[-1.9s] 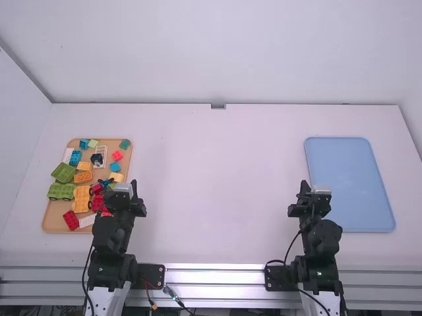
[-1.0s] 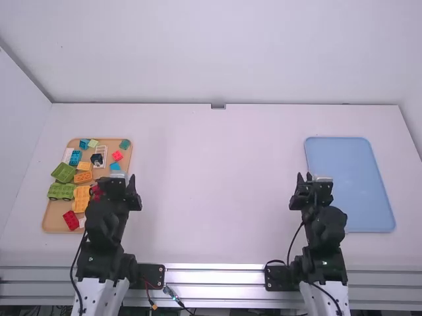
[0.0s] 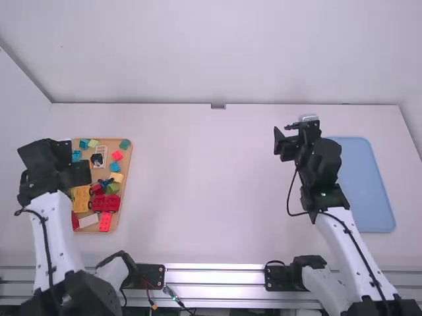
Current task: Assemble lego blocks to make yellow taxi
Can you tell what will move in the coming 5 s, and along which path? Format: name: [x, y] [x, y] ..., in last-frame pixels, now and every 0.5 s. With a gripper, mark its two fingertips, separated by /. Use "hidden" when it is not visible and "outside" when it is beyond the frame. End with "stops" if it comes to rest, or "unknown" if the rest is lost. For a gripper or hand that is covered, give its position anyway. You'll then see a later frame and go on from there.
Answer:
yellow lego car base with wheels: [82, 199] [82, 199] [82, 199] [82, 199] [82, 199] [82, 199] [81, 199] [81, 200] [87, 174] [156, 148] [181, 165]
robot's left gripper: [59, 171]/[86, 168] [47, 200]/[76, 198] [59, 203]/[84, 201] [65, 195]/[90, 194] [65, 202]/[90, 199] [69, 205]/[93, 203] [72, 207]/[94, 205] [75, 207]/[90, 205] [66, 179]/[84, 178] [157, 145]/[166, 157] [211, 174]/[212, 189]
robot's right gripper: [276, 129]/[300, 125] [262, 113]/[291, 106] [260, 111]/[289, 103] [260, 111]/[289, 104] [260, 111]/[289, 104] [260, 111]/[289, 103] [260, 110]/[290, 102] [260, 110]/[290, 102] [260, 112]/[289, 104] [260, 113]/[289, 106] [270, 120]/[300, 114]

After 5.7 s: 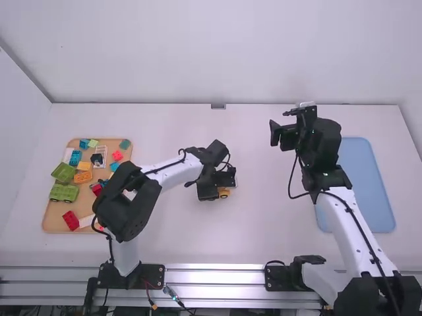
robot's left gripper: [210, 184]/[212, 199] [208, 185]/[211, 204] [204, 185]/[207, 209] [180, 167]/[188, 190] [119, 155]/[145, 154] [107, 170]/[124, 152] [112, 181]/[122, 158] [115, 175]/[121, 160] [114, 180]/[122, 164] [116, 182]/[124, 168] [117, 182]/[122, 173]
robot's right gripper: [271, 121]/[301, 116] [271, 122]/[301, 116] [271, 121]/[301, 116] [271, 121]/[301, 116] [271, 120]/[301, 115] [270, 118]/[300, 113] [269, 116]/[299, 111] [268, 113]/[297, 108] stops

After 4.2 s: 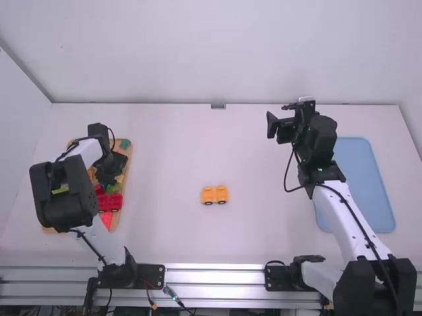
light yellow lego brick: [116, 178] [116, 178] [117, 178] [115, 170] [127, 159] hidden hidden [187, 194] [187, 192] [187, 190] [187, 189]
robot's left gripper: [115, 182]/[123, 167] [117, 184]/[124, 170] [118, 180]/[121, 173] [115, 174]/[119, 168] [122, 161]/[129, 158] [169, 169]/[174, 174] [179, 188]/[179, 195] [182, 192]/[182, 199] [183, 179]/[184, 204] [181, 167]/[188, 191] [181, 163]/[189, 188]
robot's right gripper: [268, 113]/[297, 108] [265, 114]/[295, 108] [265, 114]/[295, 108] [265, 114]/[295, 108] [264, 114]/[293, 108] [260, 116]/[289, 110] stops

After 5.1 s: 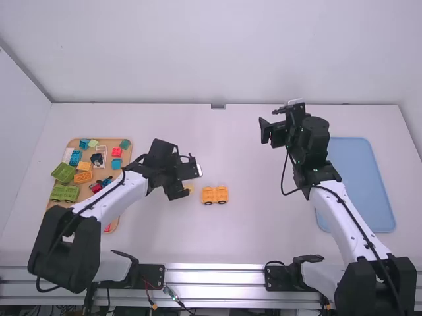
light yellow lego brick: [187, 189] [187, 189] [187, 189] [187, 189] [187, 190] [187, 191] [188, 191] [188, 188] [193, 186] [199, 188] [202, 189]
robot's left gripper: [182, 164]/[188, 190] [179, 164]/[184, 189] [186, 172]/[191, 195] [187, 181]/[189, 199] [187, 187]/[189, 197] [187, 188]/[189, 196] [189, 186]/[191, 198] [189, 185]/[190, 193] [189, 183]/[191, 190] [203, 187]/[204, 194] [205, 186]/[206, 194]
robot's right gripper: [260, 119]/[289, 111] [240, 147]/[258, 125] [230, 174]/[237, 151] [230, 178]/[236, 156] [225, 182]/[229, 162] [225, 184]/[229, 164] [226, 184]/[230, 164] [226, 185]/[230, 165] [223, 196]/[227, 174] [221, 205]/[224, 184] [221, 200]/[222, 178]

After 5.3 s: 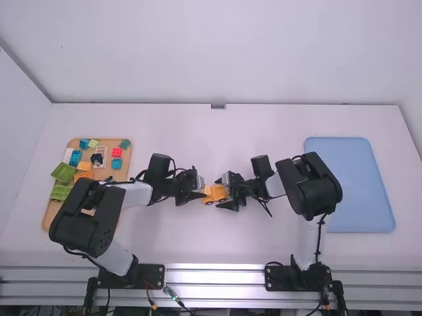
robot's left gripper: [205, 187]/[206, 195] [206, 186]/[206, 193] [206, 180]/[207, 188] [208, 177]/[208, 184] [209, 181]/[209, 188] [209, 183]/[209, 191] [209, 185]/[209, 192] [210, 185]/[210, 193] [209, 185]/[210, 193] [210, 186]/[210, 193] [209, 182]/[210, 199]
robot's right gripper: [217, 205]/[216, 183] [215, 201]/[214, 186] [214, 195]/[215, 181] [214, 195]/[216, 180] [215, 194]/[217, 179] [217, 197]/[217, 182] stops

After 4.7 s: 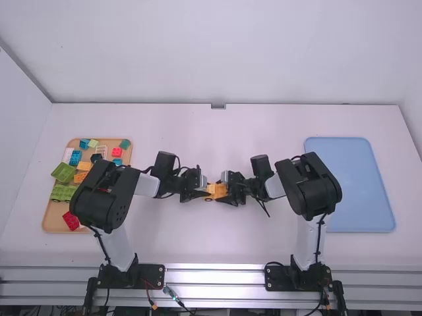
robot's left gripper: [210, 186]/[210, 194] [208, 179]/[210, 203] [209, 171]/[211, 197] [210, 181]/[210, 189] [210, 190]/[210, 190] [210, 191]/[210, 191] [210, 189]/[210, 189] [203, 154]/[208, 181] [180, 142]/[197, 163] [104, 114]/[136, 111] [70, 142]/[92, 124]
robot's right gripper: [216, 199]/[217, 183] [216, 200]/[216, 183] [215, 201]/[215, 183] [213, 201]/[213, 186] [213, 201]/[213, 186] [213, 200]/[213, 186] [213, 199]/[214, 185] [213, 202]/[215, 183] [224, 202]/[228, 179] [228, 186]/[233, 160] [228, 180]/[236, 155]

